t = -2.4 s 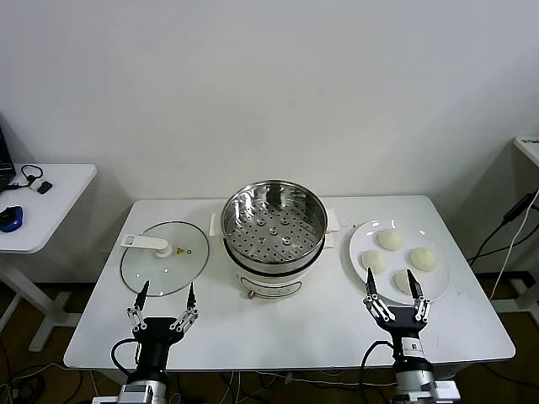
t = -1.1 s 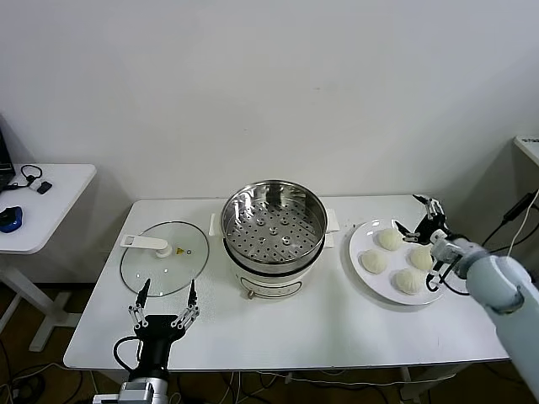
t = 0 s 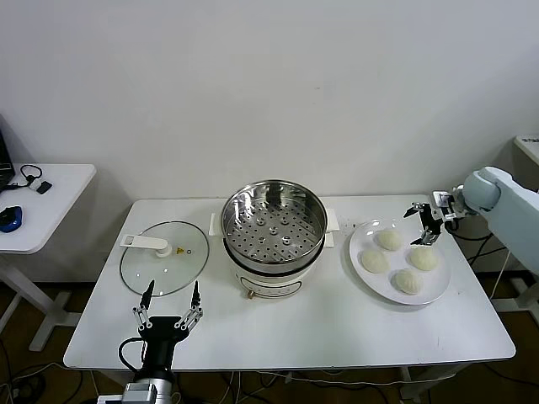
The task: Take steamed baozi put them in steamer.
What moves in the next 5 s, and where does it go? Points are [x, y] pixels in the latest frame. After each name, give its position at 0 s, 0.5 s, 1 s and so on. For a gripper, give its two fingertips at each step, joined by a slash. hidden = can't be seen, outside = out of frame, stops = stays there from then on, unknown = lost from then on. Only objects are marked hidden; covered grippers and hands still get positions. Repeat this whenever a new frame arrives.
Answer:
white steamed baozi: [390, 239] [390, 239] [390, 239] [389, 239] [389, 239] [389, 238] [389, 228] [375, 201] [334, 187] [300, 183] [285, 195]
left gripper: [153, 280]/[197, 281] [148, 280]/[192, 280] [143, 280]/[187, 280] [138, 280]/[181, 279] [135, 280]/[178, 279] [135, 278]/[178, 277] [134, 277]/[177, 276] [132, 278]/[176, 276] [131, 279]/[174, 277] [130, 276]/[174, 273] [125, 275]/[169, 271]
right gripper: [410, 244]/[403, 216] [403, 247]/[396, 221] [397, 249]/[389, 225] [392, 250]/[384, 226] [392, 251]/[385, 228] [390, 250]/[384, 229] [390, 238]/[384, 218] [379, 211]/[367, 192] [343, 195]/[323, 180] [312, 187]/[288, 177] [297, 199]/[273, 190]

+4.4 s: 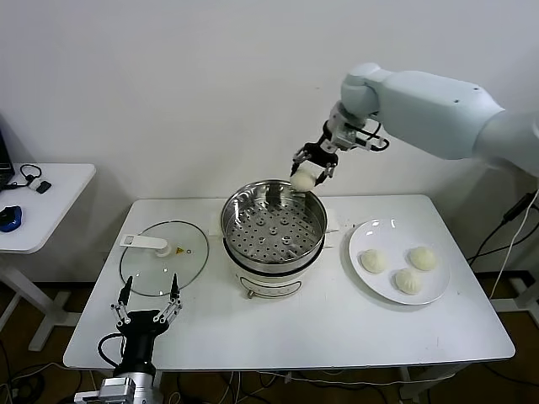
white steamed baozi: [303, 180] [288, 192] [273, 205] stops
left gripper: [131, 276]/[175, 274] [126, 275]/[170, 271] [120, 274]/[165, 269] [121, 274]/[166, 269] [122, 274]/[166, 269] [123, 274]/[167, 270] [124, 274]/[169, 271] [127, 274]/[171, 272] [126, 276]/[170, 273] [122, 279]/[167, 276] [119, 283]/[163, 279]
right gripper: [315, 185]/[291, 175] [300, 197]/[276, 187] [286, 208]/[261, 199] [287, 208]/[260, 198] [288, 207]/[259, 196] [291, 206]/[260, 195] [301, 203]/[269, 191] [325, 211]/[295, 194] [358, 223]/[339, 200] [373, 242]/[359, 218] [383, 263]/[372, 238]

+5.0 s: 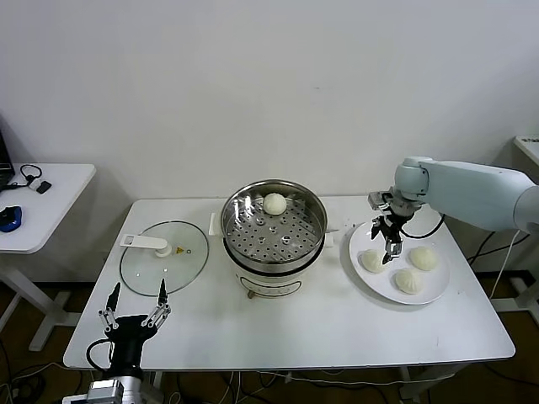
white steamed baozi: [374, 261] [374, 261] [373, 261] [372, 260] [371, 247] [354, 226] [313, 202] [268, 209] [252, 219] [248, 225] [247, 226]
left gripper: [119, 283]/[163, 279] [117, 284]/[161, 280] [116, 284]/[160, 281] [116, 284]/[160, 280] [120, 282]/[164, 279] [127, 279]/[171, 277] [134, 276]/[177, 274] [128, 274]/[171, 272] [122, 273]/[166, 270] stops
right gripper: [383, 263]/[372, 238] [383, 268]/[372, 243] [381, 270]/[372, 247] [377, 270]/[370, 248] [375, 256]/[368, 235] [359, 235]/[352, 214] [319, 211]/[311, 189] [272, 216]/[267, 194] [255, 227]/[250, 205] [254, 232]/[246, 208] [273, 224]/[263, 198]

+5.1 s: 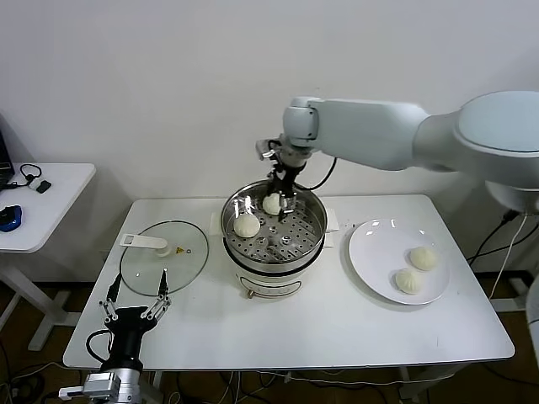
white steamed baozi: [409, 281] [409, 281] [409, 281] [409, 281] [409, 281] [409, 281] [406, 276] [385, 252] [334, 222] [297, 218] [284, 233]
left gripper: [120, 273]/[164, 270] [121, 279]/[165, 276] [121, 284]/[166, 282] [120, 287]/[164, 284] [118, 288]/[162, 285] [116, 287]/[160, 284] [114, 287]/[159, 284] [116, 286]/[160, 283] [117, 284]/[161, 281] stops
right gripper: [280, 221]/[269, 195] [341, 226]/[328, 199] [392, 257]/[377, 228] [409, 276]/[394, 249] [417, 288]/[403, 262] [414, 289]/[403, 266] [409, 286]/[400, 265] [390, 261]/[379, 241] [345, 229]/[326, 210] [312, 223]/[287, 210] [298, 235]/[272, 229]

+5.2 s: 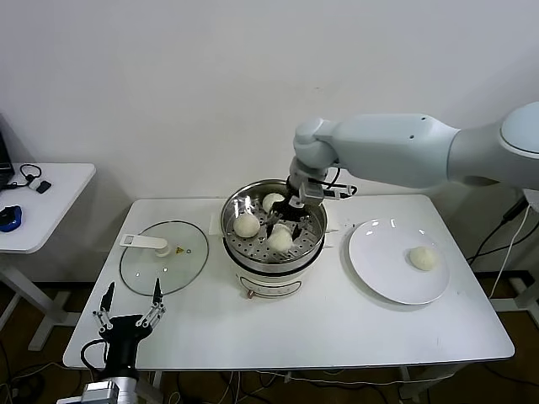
left gripper: [113, 282]/[157, 279] [112, 282]/[157, 278] [111, 282]/[156, 278] [119, 282]/[163, 279] [119, 284]/[164, 281] [119, 289]/[163, 286] [119, 293]/[163, 291] stops
right gripper: [293, 240]/[268, 236] [292, 238]/[263, 234] [291, 237]/[259, 232] [331, 230]/[302, 208] [387, 241]/[364, 215] [411, 250]/[391, 224] [436, 258]/[418, 234] [438, 269]/[423, 244] [435, 269]/[420, 244] [433, 264]/[421, 244] [432, 259]/[424, 243]

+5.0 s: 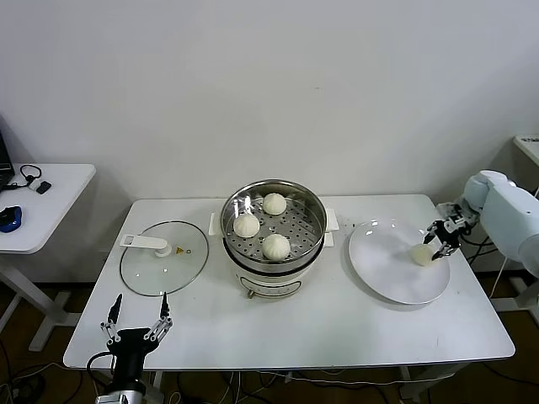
white steamed baozi: [424, 254] [389, 234] [353, 214] [323, 207] [304, 219] [299, 224] stops
left gripper: [121, 294]/[165, 292] [120, 289]/[165, 287] [119, 283]/[164, 282] [116, 280]/[161, 278] [107, 279]/[154, 276] [103, 278]/[149, 273] [99, 277]/[146, 272] [99, 277]/[146, 273] [105, 278]/[152, 275] [108, 280]/[155, 276] [109, 280]/[156, 277]
right gripper: [432, 259]/[424, 243] [397, 240]/[388, 222] [361, 221]/[352, 201] [332, 214]/[324, 193] [310, 226]/[305, 205] [305, 230]/[299, 207] [306, 226]/[298, 200] [310, 205]/[307, 177] [311, 193]/[322, 164] [345, 178]/[372, 151] [372, 162]/[405, 136]

